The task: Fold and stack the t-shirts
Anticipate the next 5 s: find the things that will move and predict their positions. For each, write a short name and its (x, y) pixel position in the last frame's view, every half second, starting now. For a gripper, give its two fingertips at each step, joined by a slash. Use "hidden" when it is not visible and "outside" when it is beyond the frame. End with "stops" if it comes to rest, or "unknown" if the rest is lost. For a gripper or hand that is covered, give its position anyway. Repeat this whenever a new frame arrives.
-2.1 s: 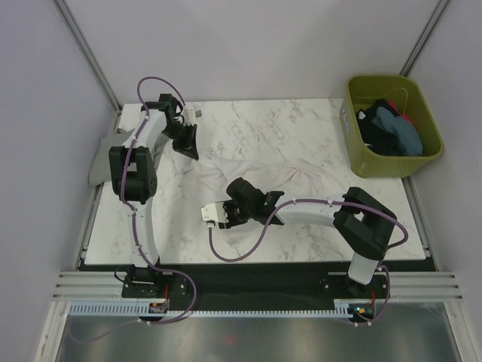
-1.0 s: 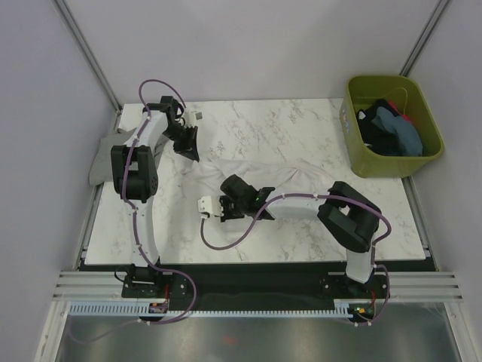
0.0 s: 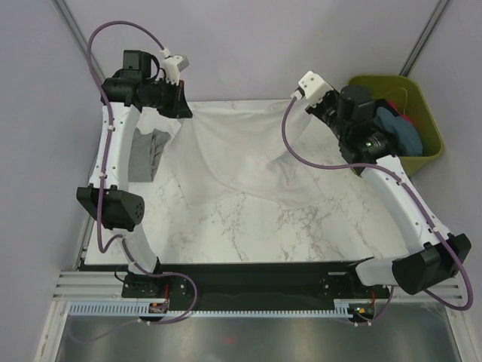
white t-shirt: (245, 155) (257, 134) (277, 180) (260, 192) (260, 192) (260, 192) (260, 192) (260, 192) (260, 192) (253, 189) (249, 188)
robot's left gripper: (192, 115)/(192, 115) (192, 101)/(192, 101) (216, 191)/(216, 191) (207, 178)/(217, 179) (198, 194)/(207, 196) (205, 194)/(213, 195) (211, 199)/(216, 200) (216, 202)/(219, 203) (217, 203)/(217, 203) (199, 168)/(199, 168) (200, 170)/(200, 170)
robot's right gripper: (323, 94)/(323, 94) (349, 59)/(349, 59) (321, 131)/(321, 131) (320, 145)/(320, 145) (322, 144)/(322, 144) (322, 145)/(322, 145) (324, 144)/(324, 144) (324, 146)/(324, 146) (324, 146)/(324, 146) (317, 149)/(317, 149) (274, 172)/(280, 164)

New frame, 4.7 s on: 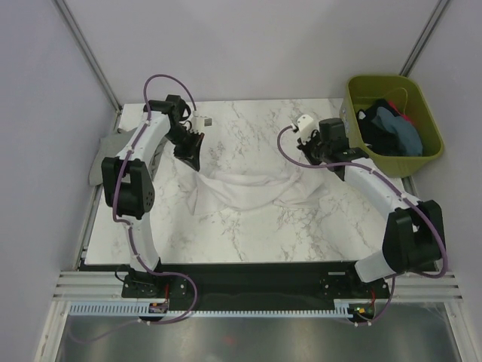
white t-shirt: (250, 187) (249, 189) (249, 189) (249, 189) (249, 189) (249, 189) (249, 189) (249, 189) (253, 175) (263, 153) (270, 144)
robot's left gripper: (199, 170)/(199, 170) (200, 170)/(200, 170) (201, 171)/(201, 171) (204, 171)/(204, 171) (205, 171)/(205, 171) (206, 171)/(206, 171) (206, 170)/(206, 170) (207, 170)/(207, 170) (205, 171)/(205, 171) (189, 115)/(189, 115) (157, 94)/(157, 94)
robot's right gripper: (305, 153)/(305, 153) (276, 156)/(284, 147) (267, 154)/(274, 144) (261, 155)/(265, 148) (258, 161)/(261, 151) (274, 167)/(277, 157) (277, 163)/(279, 156) (276, 162)/(277, 159) (282, 153)/(282, 153) (348, 89)/(348, 89) (387, 81)/(387, 81)

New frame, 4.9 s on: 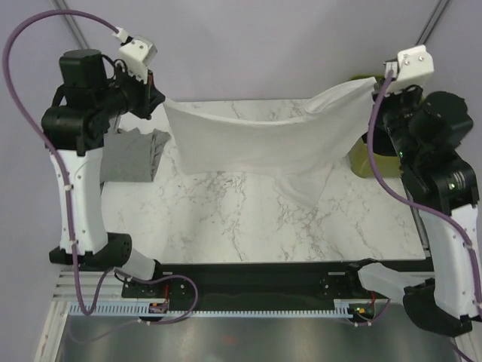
white t-shirt: (271, 140) (261, 176) (232, 218) (188, 259) (188, 261) (188, 260) (188, 259) (188, 259) (196, 250) (231, 220) (241, 212)
robot's left gripper: (163, 96)/(163, 96) (96, 78)/(96, 78) (128, 93)/(128, 93) (180, 153)/(180, 153) (181, 179)/(181, 179) (171, 160)/(171, 160) (172, 157)/(172, 157) (171, 156)/(171, 156) (172, 148)/(172, 148) (196, 132)/(196, 132) (201, 128)/(201, 128)
robot's right gripper: (378, 83)/(378, 83) outside (428, 81)/(428, 81) (289, 173)/(299, 169) (249, 192)/(253, 196) (230, 232)/(235, 229) (227, 252)/(232, 247) (218, 245)/(220, 244) (242, 203)/(242, 203) (286, 140)/(286, 140) (291, 128)/(291, 128)

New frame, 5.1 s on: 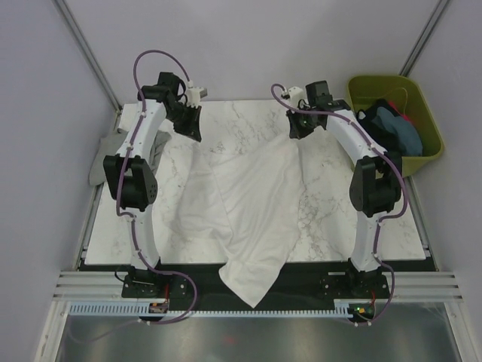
white t-shirt: (241, 213) (241, 215) (241, 216) (241, 216) (241, 215) (241, 214) (246, 186) (255, 143) (274, 123) (284, 147) (273, 182)
robot's left gripper: (200, 140)/(200, 140) (202, 153)/(202, 153) (202, 156)/(202, 156) (202, 157)/(202, 157) (201, 157)/(201, 157) (198, 150)/(198, 150) (191, 113)/(191, 113) (176, 79)/(176, 79) (153, 78)/(153, 78) (139, 80)/(139, 80) (183, 122)/(183, 122)
robot's right gripper: (290, 137)/(290, 137) (267, 189)/(271, 185) (276, 197)/(279, 195) (268, 195)/(272, 193) (267, 193)/(269, 192) (280, 156)/(280, 156) (312, 108)/(312, 108) (351, 69)/(351, 69) (382, 64)/(382, 64) (451, 44)/(451, 44) (334, 86)/(334, 86)

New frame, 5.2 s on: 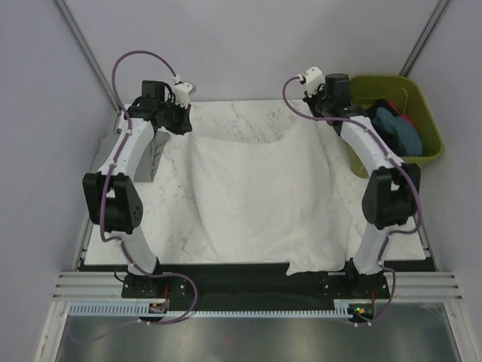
white t-shirt: (267, 200) (264, 172) (267, 96) (263, 111) (258, 154) (253, 197) (252, 207) (252, 207) (252, 206) (254, 190) (257, 174)
robot's left gripper: (191, 128)/(191, 128) (195, 111)/(195, 111) (178, 50)/(178, 50) (165, 77)/(165, 77) (183, 186)/(183, 186) (171, 163)/(190, 175) (171, 165)/(188, 165) (180, 174)/(191, 172) (184, 181)/(196, 179) (187, 158)/(200, 156) (199, 135)/(215, 137)
robot's right gripper: (314, 106)/(314, 106) (316, 93)/(316, 93) (348, 24)/(348, 24) (369, 48)/(369, 48) (326, 176)/(326, 176) (311, 164)/(320, 155) (291, 149)/(298, 146) (280, 139)/(287, 136) (273, 150)/(280, 150) (282, 136)/(290, 135) (292, 126)/(301, 126)

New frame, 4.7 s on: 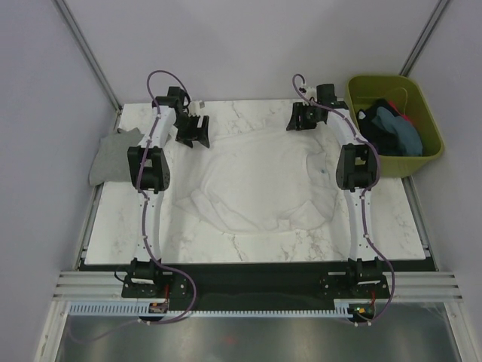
robot's left gripper: (193, 147)/(208, 147) (196, 126)/(213, 128) (190, 139)/(200, 141) (191, 166)/(203, 168) (187, 166)/(199, 168) (184, 168)/(197, 170) (184, 168)/(197, 170) (182, 177)/(196, 179) (180, 179)/(193, 180) (185, 183)/(196, 183) (193, 183)/(197, 183)
robot's right gripper: (288, 130)/(297, 129) (294, 126)/(303, 125) (306, 134)/(315, 131) (311, 187)/(317, 186) (308, 196)/(313, 195) (307, 193)/(310, 193) (306, 199)/(309, 198) (308, 198)/(311, 197) (309, 198)/(309, 198) (309, 192)/(309, 192) (309, 193)/(309, 193)

